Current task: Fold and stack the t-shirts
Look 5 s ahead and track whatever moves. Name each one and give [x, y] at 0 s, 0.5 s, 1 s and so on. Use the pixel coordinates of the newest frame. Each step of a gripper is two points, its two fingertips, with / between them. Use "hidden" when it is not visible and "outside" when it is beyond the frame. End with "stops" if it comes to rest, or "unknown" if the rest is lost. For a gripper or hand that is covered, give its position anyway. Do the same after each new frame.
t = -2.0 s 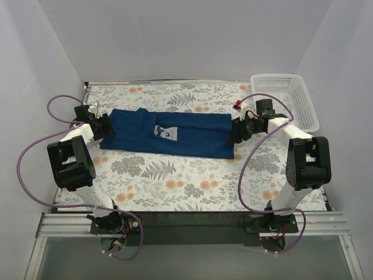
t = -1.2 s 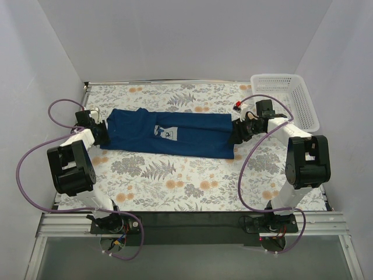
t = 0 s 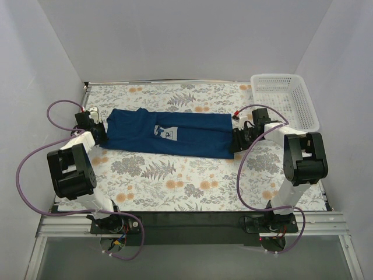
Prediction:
robot's left gripper: [105, 139]/[107, 138] [104, 140]/[106, 139] [103, 142]/[104, 141] [101, 147]/[103, 147] [101, 148]/[103, 147] [101, 148]/[104, 147] [81, 141]/[100, 131] [114, 151]/[124, 137] [115, 162]/[119, 144] [114, 166]/[118, 147] [113, 166]/[118, 147]
robot's right gripper: [229, 152]/[233, 150] [232, 150]/[233, 150] [236, 153]/[237, 153] [238, 154]/[239, 154] [239, 156]/[240, 156] [238, 151]/[243, 147] [231, 150]/[234, 137] [215, 112]/[220, 104] [201, 168]/[199, 155] [198, 160]/[198, 153] [198, 155]/[198, 154]

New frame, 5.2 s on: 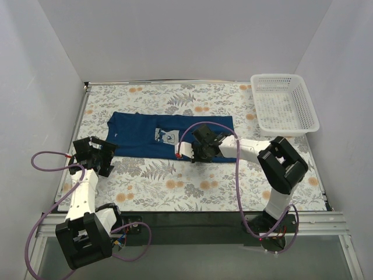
dark blue t-shirt: [171, 137] [178, 159] [178, 159] [178, 159] [180, 156] [187, 147] [196, 136] [196, 136] [189, 135] [175, 133] [175, 133]
robot's left gripper: [113, 166]/[118, 147] [113, 166]/[118, 147] [116, 162]/[123, 145] [118, 161]/[125, 144] [118, 160]/[125, 144] [121, 161]/[127, 144] [129, 156]/[134, 142] [140, 130]/[144, 120] [142, 119]/[143, 117] [116, 112]/[119, 108] [114, 111]/[123, 103]
robot's right gripper: [199, 160]/[199, 159] [199, 191]/[196, 180] [180, 126]/[184, 119] [173, 134]/[177, 131] [174, 132]/[175, 131] [189, 114]/[190, 113] [199, 108]/[208, 106] [212, 123]/[220, 113] [223, 138]/[231, 128] [223, 143]/[230, 132] [226, 149]/[231, 137]

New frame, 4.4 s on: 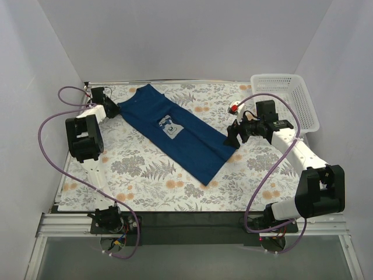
dark blue t-shirt: [175, 133] [175, 133] [175, 133] [175, 133] [174, 135] [171, 141] [169, 145] [169, 145] [169, 145] [168, 146] [166, 147]
robot's left gripper: [119, 113]/[121, 111] [111, 112]/[121, 105] [171, 163]/[180, 160] [190, 180]/[199, 175] [194, 178]/[195, 177] [170, 196]/[171, 195] [171, 180]/[182, 176] [182, 202]/[192, 213] [175, 195]/[186, 203] [180, 196]/[185, 199] [180, 198]/[184, 201]
robot's right gripper: [223, 142]/[230, 132] [225, 149]/[231, 136] [227, 146]/[233, 136] [229, 145]/[236, 137] [230, 145]/[238, 137] [229, 146]/[235, 137] [225, 165]/[222, 144] [224, 181]/[214, 164] [224, 182]/[215, 166] [220, 179]/[213, 168] [221, 182]/[216, 175]

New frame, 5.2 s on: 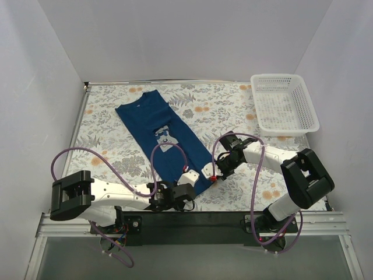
dark blue t-shirt: [166, 148] [165, 145] [162, 139] [160, 135] [159, 134] stops
robot's left gripper: [182, 200]/[185, 202] [186, 196]/[188, 198] [176, 167]/[178, 168] [152, 150]/[154, 150] [147, 148]/[149, 148] [144, 143]/[146, 143] [144, 142]/[146, 142] [143, 140]/[145, 140] [142, 141]/[144, 141] [141, 139]/[143, 139] [122, 131]/[140, 130]
robot's right gripper: [215, 177]/[215, 176] [212, 168]/[211, 167] [191, 140]/[191, 139] [178, 127]/[178, 126] [173, 120]/[172, 119] [171, 121]/[171, 120] [172, 121]/[172, 120] [174, 120]/[174, 119] [174, 119]/[174, 118] [172, 116]/[172, 115] [172, 111]/[177, 102]

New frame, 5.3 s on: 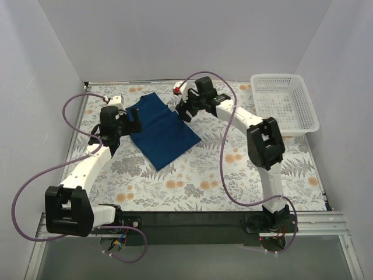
dark blue t-shirt: [158, 131] [158, 131] [158, 131] [165, 135] [177, 142] [180, 143] [179, 143] [179, 143] [178, 143] [184, 149] [184, 143]
robot's left gripper: [124, 126]/[141, 123] [152, 171]/[164, 163] [148, 164]/[160, 155] [149, 161]/[161, 153] [165, 151]/[177, 157] [173, 174]/[181, 187] [168, 177]/[175, 187] [169, 179]/[171, 183] [169, 181]/[170, 183] [173, 186]/[174, 189] [165, 157]/[166, 158]
robot's right gripper: [179, 118]/[184, 106] [198, 145]/[204, 137] [194, 138]/[199, 136] [209, 154]/[209, 154] [226, 164]/[232, 152] [224, 169]/[219, 154] [222, 168]/[217, 154] [216, 174]/[211, 163] [212, 164]/[211, 162] [219, 173]/[218, 172] [206, 143]/[206, 141]

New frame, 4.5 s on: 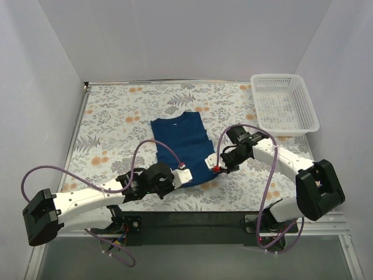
dark blue t-shirt: [185, 149] [184, 143] [182, 136] [180, 130] [180, 127] stops
robot's left gripper: [173, 186]/[174, 188] [164, 152]/[165, 154] [156, 129]/[157, 130] [155, 119]/[157, 120] [156, 112]/[157, 113] [154, 112]/[155, 113] [145, 105]/[155, 111] [157, 99]/[168, 101] [170, 134]/[177, 132] [167, 136]/[174, 134] [150, 132]/[161, 125]
robot's right gripper: [219, 173]/[218, 172] [205, 138]/[205, 137] [197, 120]/[197, 119] [194, 110]/[195, 109] [195, 108]/[196, 107] [196, 108]/[196, 107] [193, 104]/[202, 97] [193, 117]/[194, 115] [191, 131]/[192, 131] [193, 133]/[195, 132] [212, 123]/[217, 116]

